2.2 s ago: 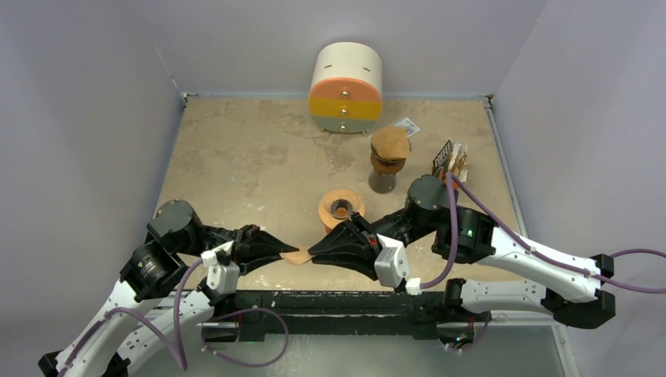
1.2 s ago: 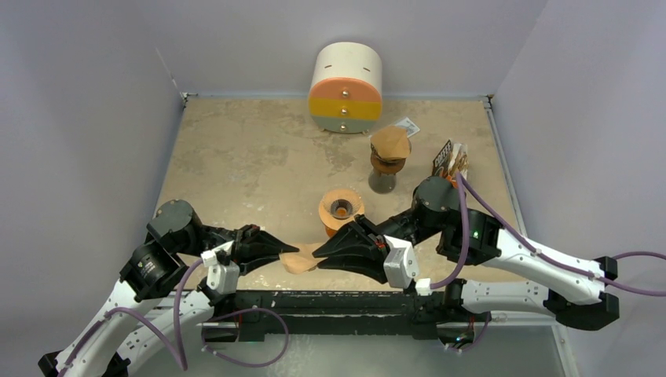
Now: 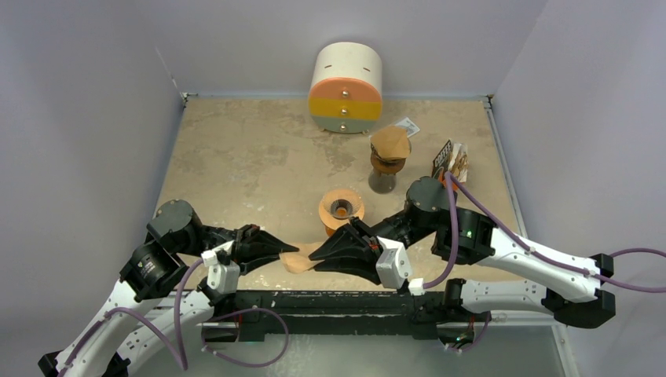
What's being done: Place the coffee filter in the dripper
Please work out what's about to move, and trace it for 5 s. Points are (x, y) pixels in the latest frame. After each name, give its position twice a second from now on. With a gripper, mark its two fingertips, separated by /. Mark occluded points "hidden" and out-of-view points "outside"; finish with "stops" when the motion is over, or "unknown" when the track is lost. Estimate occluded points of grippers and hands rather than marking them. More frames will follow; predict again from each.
brown paper coffee filter: (303, 257) (302, 258) (302, 260) (302, 261) (302, 261) (303, 261) (304, 259) (304, 255) (303, 250) (302, 244) (302, 239)
robot's left gripper: (299, 251)/(299, 253) (299, 254)/(298, 256) (297, 259)/(297, 261) (297, 262)/(296, 264) (297, 263)/(297, 265) (297, 264)/(296, 266) (297, 263)/(296, 265) (298, 253)/(297, 255) (298, 246)/(298, 248) (299, 241)/(299, 243) (297, 238)/(297, 240)
robot's right gripper: (314, 269)/(310, 260) (314, 268)/(310, 260) (312, 263)/(309, 256) (312, 262)/(309, 255) (313, 261)/(310, 254) (313, 261)/(310, 254) (312, 259)/(309, 252) (309, 260)/(306, 252) (309, 260)/(305, 251) (301, 250)/(300, 245) (299, 246)/(297, 236)

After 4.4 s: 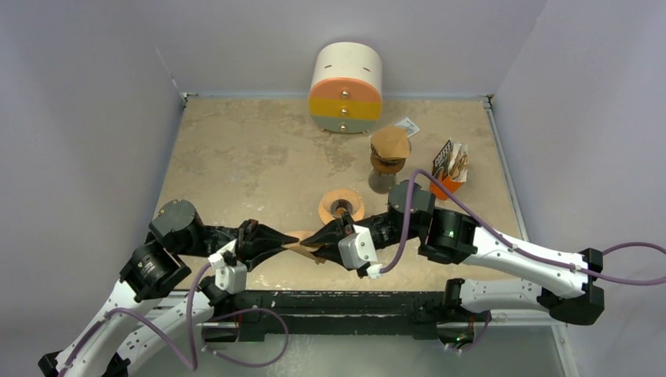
brown paper coffee filter: (302, 245) (302, 241) (303, 232) (304, 227) (306, 233) (307, 240) (307, 247) (307, 247) (313, 230) (329, 188) (350, 178)
robot's left gripper: (299, 241)/(299, 243) (297, 239)/(297, 241) (298, 229)/(299, 231) (299, 226)/(299, 228) (300, 236)/(300, 238) (300, 241)/(300, 243) (298, 246)/(298, 248) (298, 248)/(298, 250) (300, 224)/(300, 239) (294, 190)/(303, 216) (324, 188)/(325, 189)
robot's right gripper: (303, 253)/(300, 246) (299, 246)/(297, 238) (298, 239)/(297, 228) (303, 230)/(303, 219) (308, 226)/(308, 226) (313, 241)/(312, 231) (314, 247)/(313, 236) (310, 244)/(310, 244) (318, 233)/(318, 233) (338, 190)/(338, 190) (355, 186)/(355, 186)

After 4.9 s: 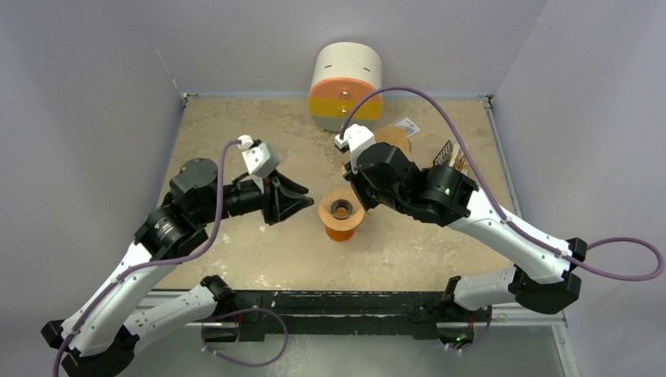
brown paper coffee filter: (351, 177) (347, 182) (347, 178) (347, 174) (345, 180) (342, 188) (340, 196) (339, 200) stops
robot's left gripper: (311, 191)/(315, 199) (345, 176)/(345, 177) (346, 172)/(347, 172) (349, 172)/(349, 172) (340, 169)/(341, 170) (340, 187)/(341, 187) (340, 198)/(341, 198) (343, 201)/(344, 202) (346, 201)/(353, 202) (341, 201)/(348, 203) (343, 204)/(348, 206)
robot's right gripper: (356, 186)/(356, 186) (347, 183)/(347, 183) (344, 176)/(344, 176) (348, 173)/(348, 173) (345, 175)/(345, 175) (343, 186)/(343, 186) (341, 199)/(341, 199) (340, 200)/(340, 200) (347, 200)/(347, 200) (347, 202)/(347, 202) (350, 207)/(350, 207)

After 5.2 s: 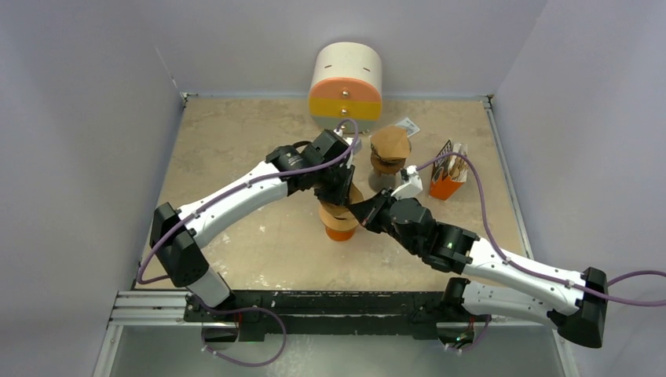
robot's left gripper: (342, 203)/(348, 205) (343, 205)/(348, 206) (340, 203)/(353, 207) (341, 203)/(354, 207) (349, 210)/(350, 211) (348, 214)/(352, 216) (345, 213)/(353, 217) (350, 217)/(351, 218) (353, 215)/(354, 215) (353, 206)/(355, 207) (332, 176)/(342, 181)
robot's right gripper: (351, 207)/(351, 207) (354, 203)/(361, 206) (380, 197)/(387, 200) (383, 197)/(391, 200) (384, 197)/(392, 200) (385, 198)/(393, 201) (385, 198)/(393, 201) (385, 198)/(392, 202) (385, 199)/(393, 202) (388, 197)/(396, 200) (401, 188)/(413, 189)

